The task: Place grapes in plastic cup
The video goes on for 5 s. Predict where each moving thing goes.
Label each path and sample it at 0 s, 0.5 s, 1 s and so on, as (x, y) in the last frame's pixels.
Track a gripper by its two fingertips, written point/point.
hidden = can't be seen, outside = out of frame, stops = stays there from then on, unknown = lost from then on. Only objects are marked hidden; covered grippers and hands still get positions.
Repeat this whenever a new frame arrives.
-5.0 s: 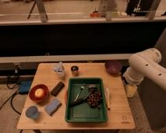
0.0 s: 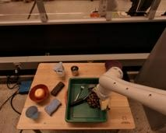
robot's right gripper: (103, 107)/(94, 90) (102, 107)/(93, 90) (101, 109)/(91, 92) (100, 108)/(91, 92) (100, 108)/(90, 92) (99, 108)/(90, 92) (97, 106)/(90, 93) (96, 102)/(94, 98) (95, 101)/(94, 100) (95, 98)/(94, 97) (93, 96)/(93, 95)

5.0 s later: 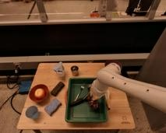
bunch of dark grapes: (94, 101) (89, 101) (84, 100) (79, 99) (74, 99) (69, 98) (65, 97) (60, 96) (55, 96) (50, 95) (45, 94)
robot's right gripper: (93, 96)/(93, 95) (89, 94)/(89, 93) (83, 93)/(82, 92) (76, 91)/(75, 90) (69, 91)/(69, 90) (65, 90)/(64, 89) (60, 89)/(60, 88) (56, 89)/(55, 88) (50, 88)/(49, 87) (46, 88)/(45, 87) (43, 89)/(42, 88)

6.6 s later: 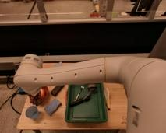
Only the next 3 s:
bunch of dark grapes: (36, 99) (34, 100) (31, 101) (30, 102) (29, 102) (28, 103) (27, 103)
robot's right gripper: (31, 93)/(30, 92) (27, 94)/(26, 94) (25, 96)/(24, 95) (25, 97)/(23, 96) (23, 97)/(22, 97) (22, 98)/(21, 97) (22, 99)/(20, 99)

